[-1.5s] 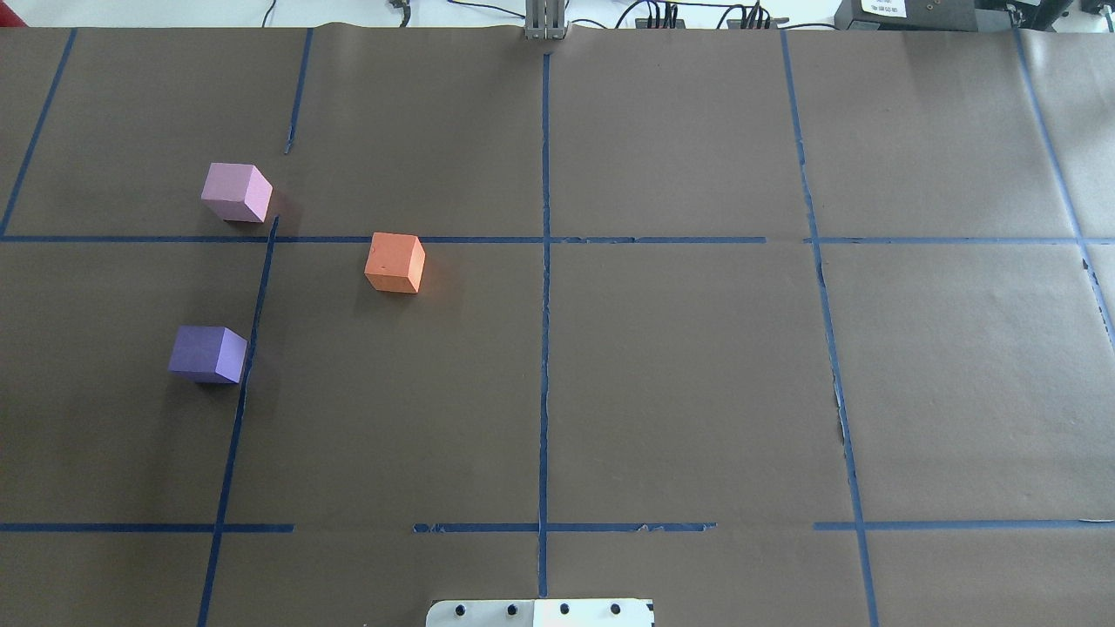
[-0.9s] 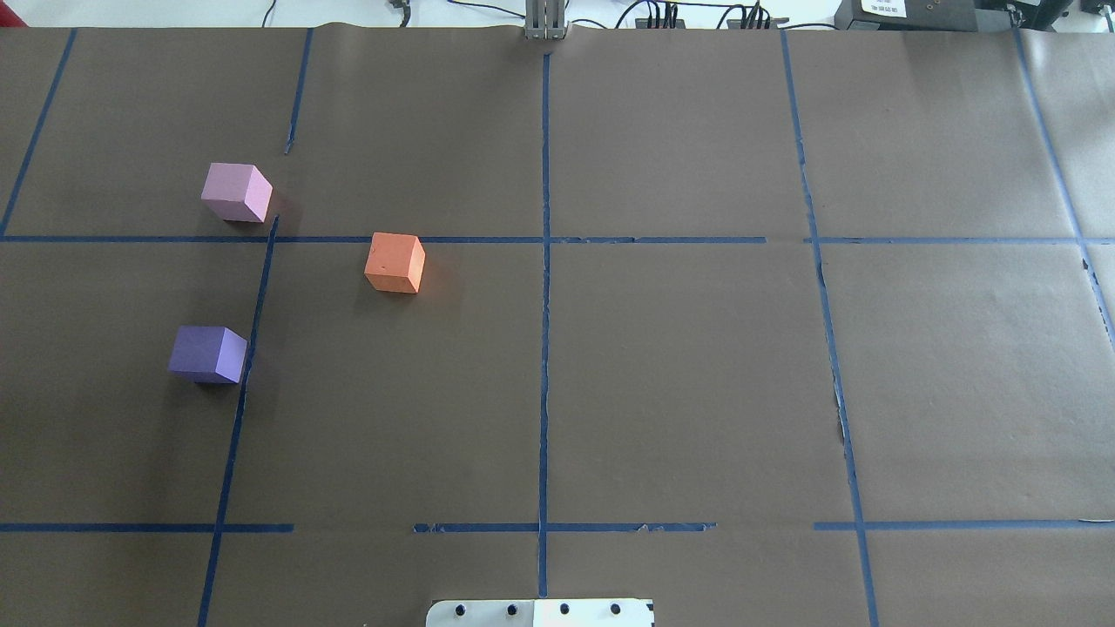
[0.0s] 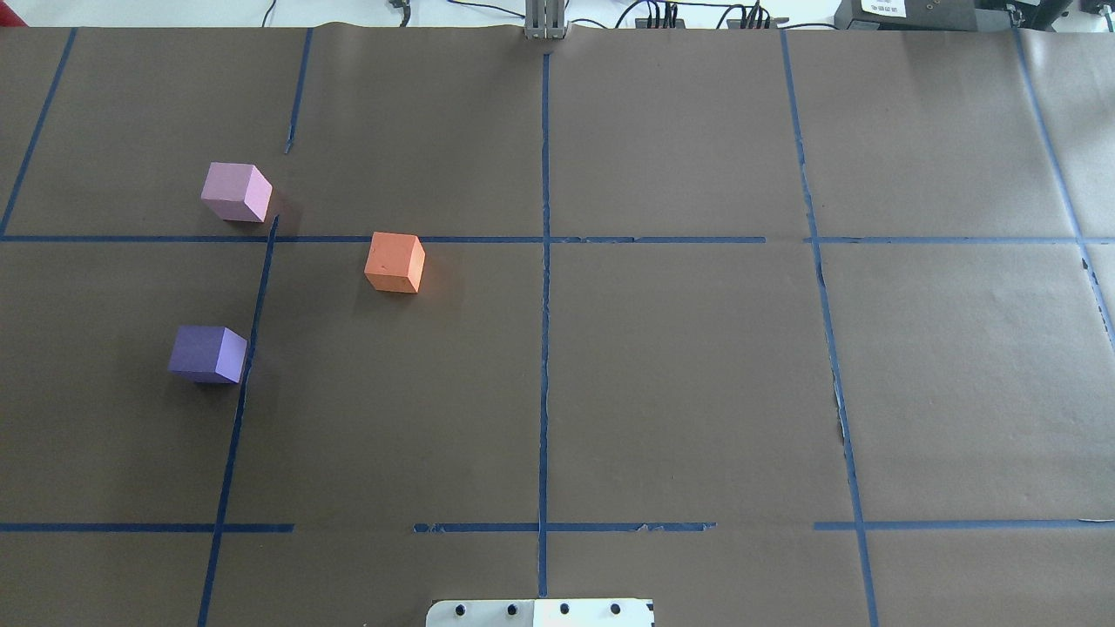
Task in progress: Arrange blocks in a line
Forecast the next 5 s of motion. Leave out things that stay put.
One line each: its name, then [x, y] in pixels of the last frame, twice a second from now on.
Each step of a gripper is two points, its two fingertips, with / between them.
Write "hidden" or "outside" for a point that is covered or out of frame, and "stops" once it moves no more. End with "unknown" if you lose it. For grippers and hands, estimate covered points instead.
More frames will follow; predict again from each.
orange block: [395, 263] [395, 263] [395, 263] [395, 263] [395, 263] [395, 263] [395, 263] [398, 263] [386, 247] [355, 216] [216, 219]
robot's left gripper: outside/[25, 196] [234, 209]/[297, 217] [305, 229]/[372, 237] [330, 235]/[397, 243] [350, 246]/[413, 251] [353, 255]/[415, 260] [362, 258]/[423, 263] [368, 270]/[428, 275] [385, 267]/[422, 270] [316, 213]/[357, 215] [175, 221]/[216, 224]

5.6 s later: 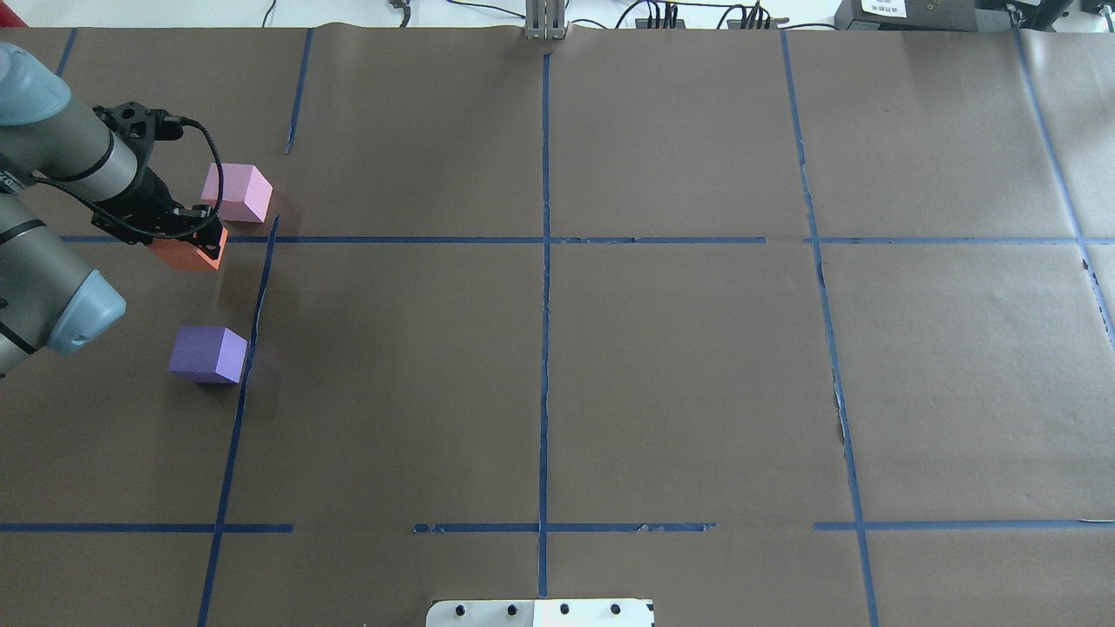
orange block: [190, 242] [215, 257] [219, 262] [222, 266] stops
robot's left gripper: [174, 252]/[213, 254] [203, 269]/[241, 270] [208, 276]/[245, 276] [210, 279]/[248, 280] [211, 280]/[248, 280] [198, 278]/[254, 279] [195, 268]/[256, 270] [154, 219]/[221, 218] [103, 187]/[172, 194] outside/[5, 165] outside

